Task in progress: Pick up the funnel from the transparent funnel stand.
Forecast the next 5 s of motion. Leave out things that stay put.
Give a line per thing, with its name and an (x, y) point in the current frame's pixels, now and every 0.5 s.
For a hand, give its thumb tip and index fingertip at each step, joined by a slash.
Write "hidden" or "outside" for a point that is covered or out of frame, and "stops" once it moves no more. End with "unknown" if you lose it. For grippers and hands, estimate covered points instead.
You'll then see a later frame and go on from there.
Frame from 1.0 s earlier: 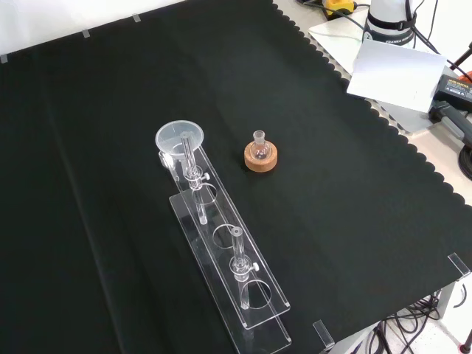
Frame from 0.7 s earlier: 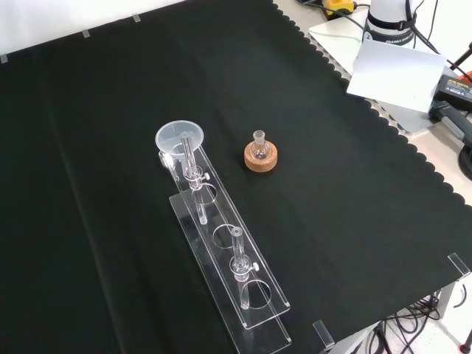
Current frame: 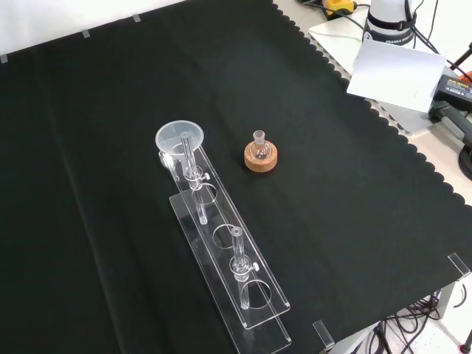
white five-fingered robot hand: outside outside outside (183, 39)/(128, 32) (189, 57)/(130, 51) (193, 90)/(126, 86) (202, 114)/(132, 115) (215, 127)/(141, 133) (221, 137)/(144, 145) (219, 144)/(145, 154) (216, 146)/(143, 156)

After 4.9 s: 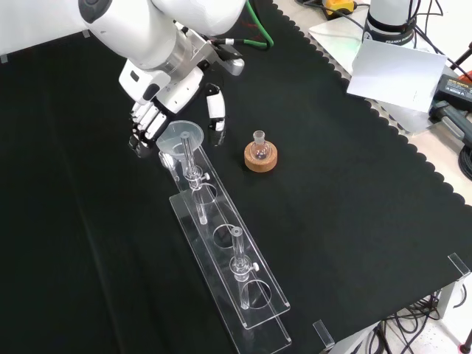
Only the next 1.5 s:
white five-fingered robot hand: (217, 145)/(143, 155) (213, 148)/(143, 159) (209, 147)/(146, 157) (210, 141)/(150, 145)

